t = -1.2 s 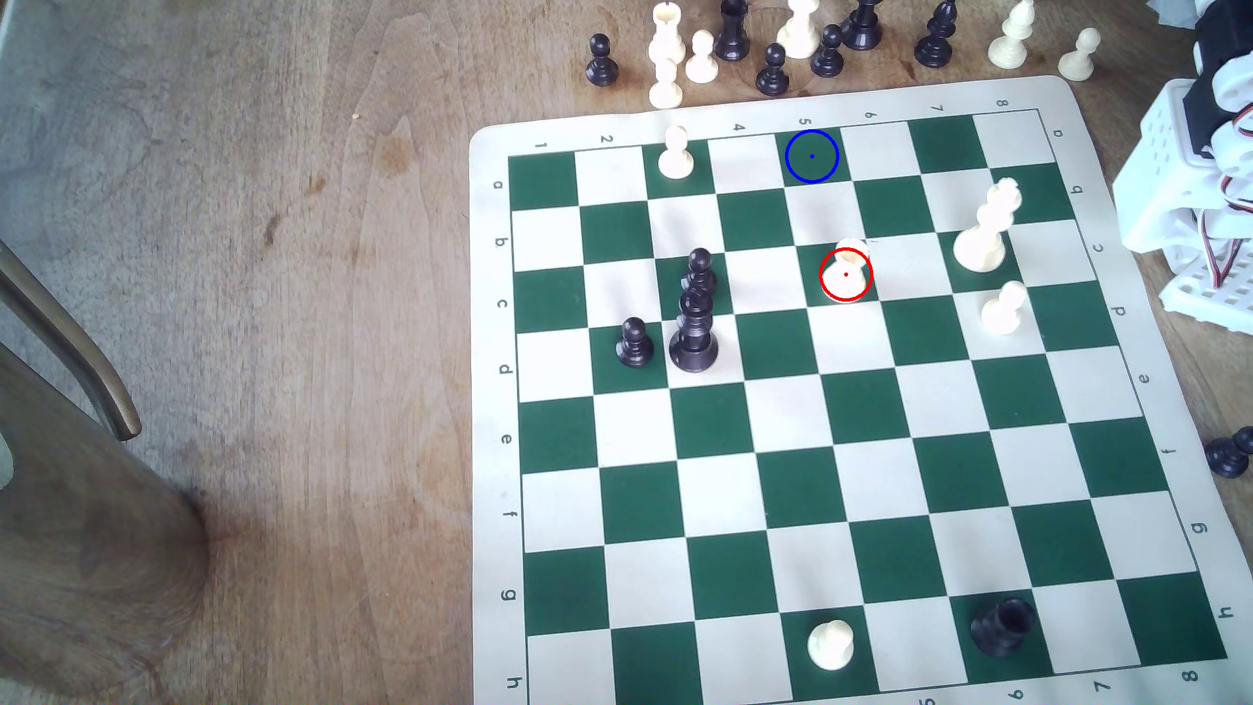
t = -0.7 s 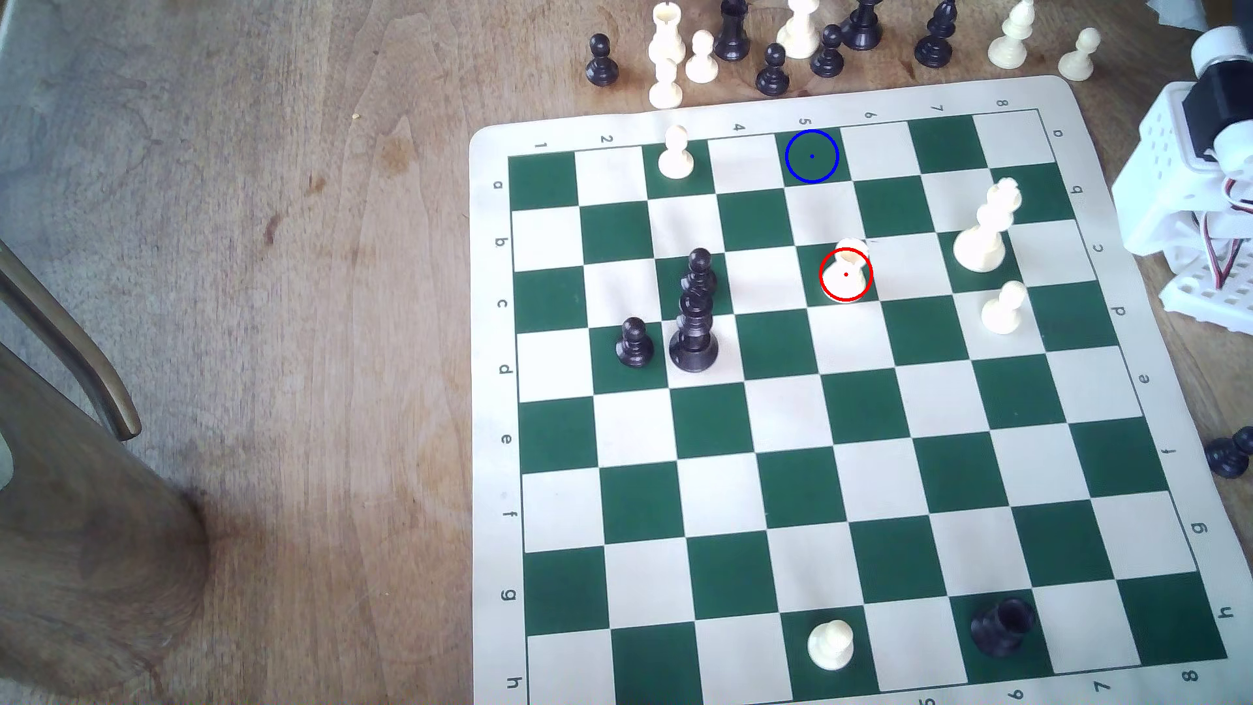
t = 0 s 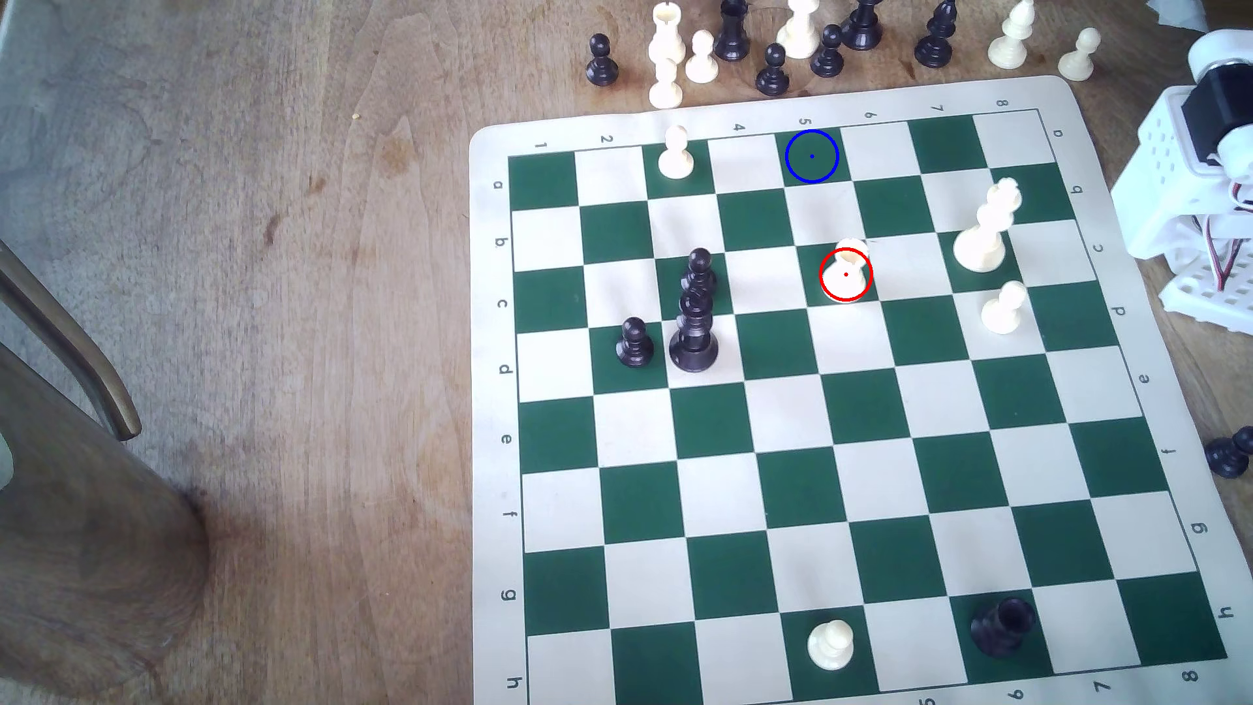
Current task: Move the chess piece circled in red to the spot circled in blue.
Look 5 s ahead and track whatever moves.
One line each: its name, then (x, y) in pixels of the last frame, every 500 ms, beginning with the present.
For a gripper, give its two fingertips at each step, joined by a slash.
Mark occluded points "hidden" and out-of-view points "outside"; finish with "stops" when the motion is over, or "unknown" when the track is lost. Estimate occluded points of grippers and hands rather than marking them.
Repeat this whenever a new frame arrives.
white pawn: (846, 270) (846, 270) (846, 270) (846, 270) (846, 270) (846, 270) (846, 270) (846, 270) (846, 270) (847, 268) (848, 242)
gripper: outside (878, 145)/(871, 128) (782, 189)/(779, 164) (792, 208)/(783, 154) (814, 251)/(806, 198) (836, 269)/(826, 221) (843, 281)/(833, 240) (844, 282)/(836, 251) (840, 281)/(835, 259) (842, 284)/(839, 271) (858, 272)/(856, 260)

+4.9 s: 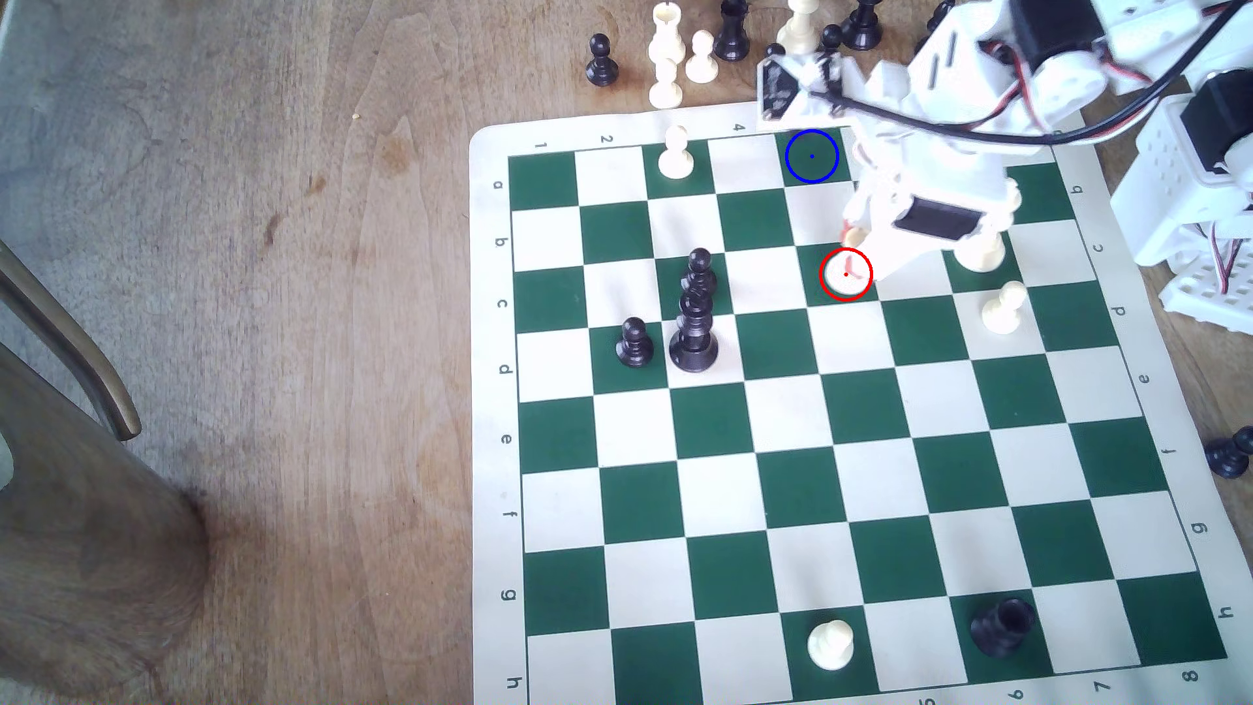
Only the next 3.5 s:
white pawn: (850, 264) (842, 151) (821, 82) (810, 110) (809, 138) stops
gripper: (850, 279)/(848, 267) (844, 156)/(844, 144) (818, 76)/(822, 65) (799, 120)/(802, 110) (797, 148)/(800, 138) (790, 149)/(793, 139) (799, 152)/(801, 142) (816, 173)/(822, 135)

